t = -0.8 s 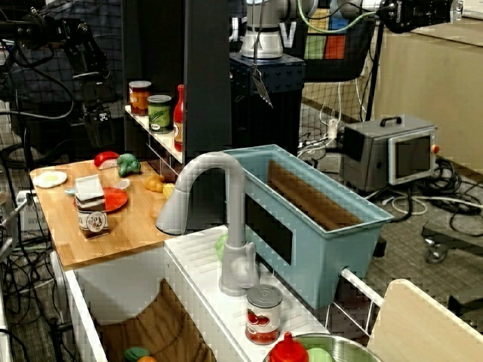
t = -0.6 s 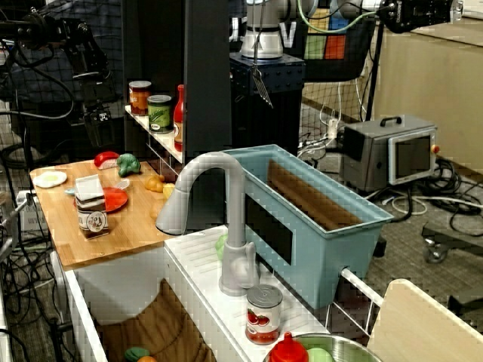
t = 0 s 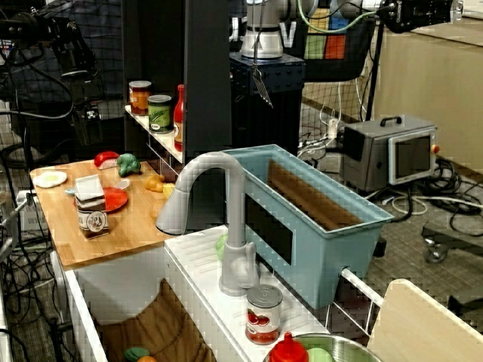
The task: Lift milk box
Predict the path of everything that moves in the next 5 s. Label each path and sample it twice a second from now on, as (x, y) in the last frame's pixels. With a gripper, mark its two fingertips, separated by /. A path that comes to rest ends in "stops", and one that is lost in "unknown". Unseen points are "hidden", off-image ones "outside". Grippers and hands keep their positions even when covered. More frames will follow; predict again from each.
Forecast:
black robot gripper: (96, 143)/(84, 145) (80, 157)/(71, 155) (86, 173)/(77, 166) (95, 181)/(84, 171) (98, 176)/(87, 167) (100, 169)/(89, 162) (100, 173)/(89, 165) (98, 189)/(86, 177) (101, 195)/(88, 181) (102, 197)/(88, 184) (102, 199)/(89, 186)

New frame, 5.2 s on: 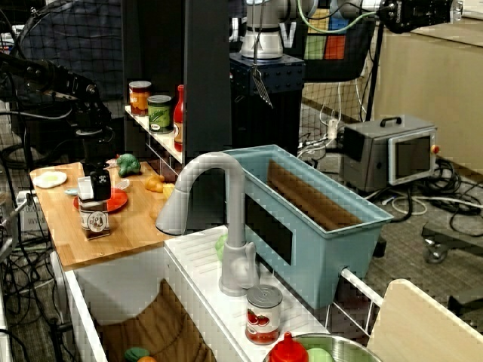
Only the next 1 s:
brown and white milk carton: (94, 208) (96, 200) (109, 164)
black robot gripper: (103, 200)/(90, 186) (105, 191)/(96, 184) (115, 152)/(106, 148)

